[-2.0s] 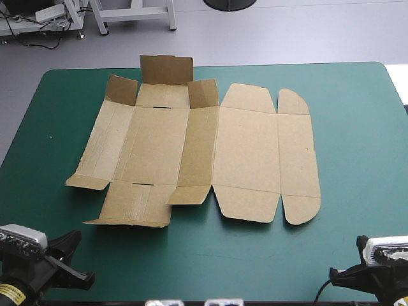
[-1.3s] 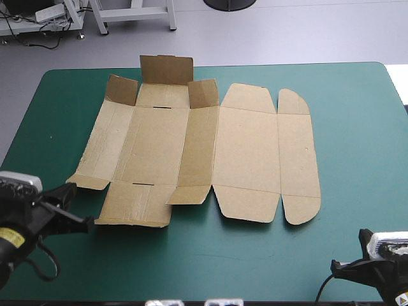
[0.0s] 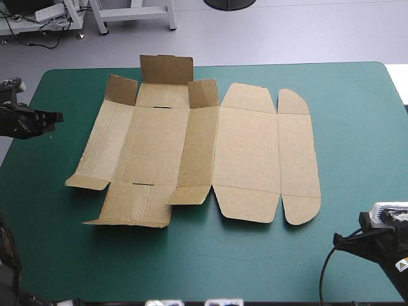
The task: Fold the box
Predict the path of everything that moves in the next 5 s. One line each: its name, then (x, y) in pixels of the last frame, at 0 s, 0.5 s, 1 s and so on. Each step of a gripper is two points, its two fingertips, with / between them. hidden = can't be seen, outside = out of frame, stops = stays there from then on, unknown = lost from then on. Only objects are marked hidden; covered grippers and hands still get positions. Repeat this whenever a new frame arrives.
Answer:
brown cardboard box: (201, 145) (201, 145) (204, 145) (206, 144) (212, 144) (226, 141) (233, 140) (227, 142) (216, 134) (215, 148) (220, 175)
left gripper: (48, 125)/(54, 128) (67, 141)/(70, 146) (79, 148)/(82, 149) (90, 155)/(95, 153) (101, 159)/(108, 154) (114, 154)/(122, 149) (132, 152)/(137, 148) (130, 141)/(134, 140) (123, 115)/(127, 114) (139, 108)/(142, 108) (165, 114)/(167, 117)
right gripper: (361, 214)/(367, 213) (361, 214)/(367, 213) (361, 215)/(366, 214) (360, 216)/(366, 214) (360, 216)/(366, 215) (361, 216)/(366, 214) (362, 213)/(368, 211) (363, 211)/(368, 210) (365, 206)/(371, 205) (367, 200)/(372, 199) (368, 194)/(374, 193)

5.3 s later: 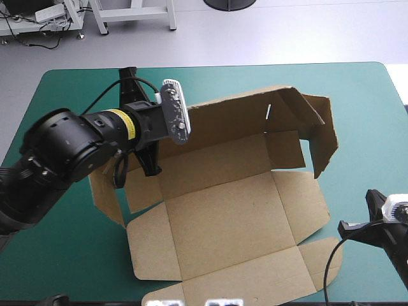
brown cardboard box: (223, 189) (231, 202) (236, 199) (242, 200) (245, 199) (247, 199) (246, 200) (245, 201) (245, 201) stops
left gripper: (178, 117)/(179, 122) (199, 121)/(199, 126) (207, 119)/(208, 124) (212, 121)/(213, 125) (209, 122)/(211, 126) stops
right gripper: (368, 191)/(374, 190) (369, 178)/(375, 176) (379, 131)/(383, 128) (377, 77)/(381, 73) (348, 88)/(351, 84) (326, 101)/(328, 96) (322, 117)/(324, 113) (319, 133)/(320, 128) (317, 147)/(317, 143) (308, 158)/(308, 153) (299, 163)/(298, 158)

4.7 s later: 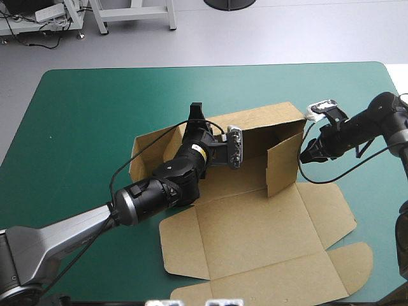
brown cardboard box: (244, 201) (240, 202) (235, 204) (233, 203) (232, 203) (232, 202) (231, 199) (233, 197) (235, 196) (235, 197) (237, 200)
left gripper: (208, 122)/(210, 127) (207, 122)/(209, 127) (204, 122)/(206, 127) (201, 122)/(203, 127) (201, 122)/(203, 127) (201, 122)/(202, 126) (200, 121)/(202, 126) (202, 120)/(203, 125) (204, 119)/(206, 123) (219, 116)/(224, 119) (229, 118)/(236, 120)
right gripper: (301, 161)/(301, 157) (296, 164)/(296, 159) (296, 165)/(295, 160) (295, 166)/(295, 161) (291, 163)/(290, 158) (285, 156)/(284, 151) (279, 148)/(278, 143) (275, 137)/(274, 132) (274, 127)/(273, 122) stops

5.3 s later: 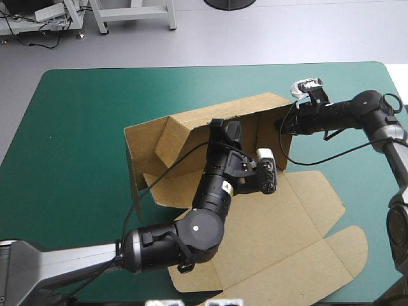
brown cardboard box: (238, 201) (243, 198) (249, 198) (248, 202) (249, 207) (249, 208) (249, 208) (249, 208) (248, 206) (244, 197) (245, 175)
left gripper: (231, 122)/(239, 123) (167, 92)/(188, 87) (85, 78)/(98, 80) (85, 88)/(92, 89) (93, 107)/(98, 109) (93, 111)/(98, 113) (94, 113)/(98, 115) (95, 115)/(100, 117) (96, 116)/(101, 118) (96, 113)/(101, 115) (96, 106)/(100, 108)
right gripper: (276, 128)/(275, 123) (287, 128)/(288, 124) (294, 125)/(298, 123) (294, 131)/(299, 129) (274, 137)/(279, 135) (272, 132)/(277, 130) (275, 122)/(282, 121) (287, 112)/(297, 112) (282, 137)/(294, 135) (274, 131)/(284, 130) (278, 113)/(286, 112)

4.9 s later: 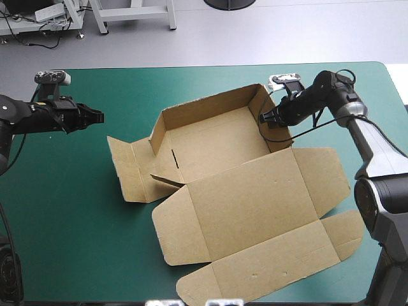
brown cardboard box: (241, 190) (254, 138) (262, 116) (243, 102) (237, 102) (253, 101) (257, 105) (265, 107) (264, 109) (237, 126) (219, 132)
left gripper: (96, 111)/(101, 113) (96, 92)/(99, 97) (86, 77)/(88, 82) (96, 75)/(98, 80) (115, 67)/(117, 72) (136, 61)/(137, 66) (144, 64)/(145, 69) (171, 71)/(172, 77) (171, 72)/(172, 78) (160, 81)/(160, 87) (144, 83)/(145, 87)
right gripper: (269, 128)/(277, 126) (301, 76)/(309, 76) (319, 54)/(326, 53) (318, 35)/(326, 35) (316, 34)/(324, 34) (319, 37)/(326, 37) (315, 41)/(323, 41) (314, 43)/(321, 43) (312, 44)/(319, 44) (277, 60)/(284, 60) (260, 67)/(268, 66)

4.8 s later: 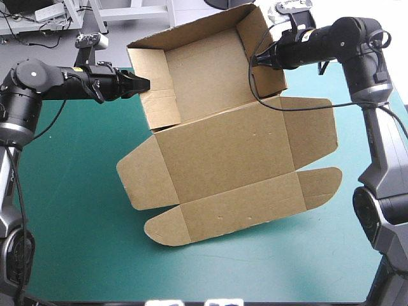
brown cardboard box: (224, 129) (211, 135) (204, 182) (203, 198) (203, 199) (204, 197) (204, 195) (204, 195) (204, 195) (209, 198) (240, 162)
left gripper: (149, 82)/(149, 87) (136, 84)/(140, 86) (139, 125)/(143, 124) (142, 140)/(147, 139) (146, 142)/(152, 143) (144, 126)/(149, 126) (133, 118)/(139, 118) (85, 140)/(102, 143) (37, 161)/(65, 168) (31, 202)/(59, 210) (32, 208)/(60, 215)
right gripper: (264, 62)/(272, 62) (255, 72)/(262, 71) (247, 119)/(253, 118) (245, 138)/(250, 136) (242, 137)/(248, 135) (243, 119)/(250, 118) (244, 107)/(251, 106) (245, 115)/(254, 113) (246, 122)/(257, 119) (244, 131)/(252, 129) (267, 90)/(273, 88)

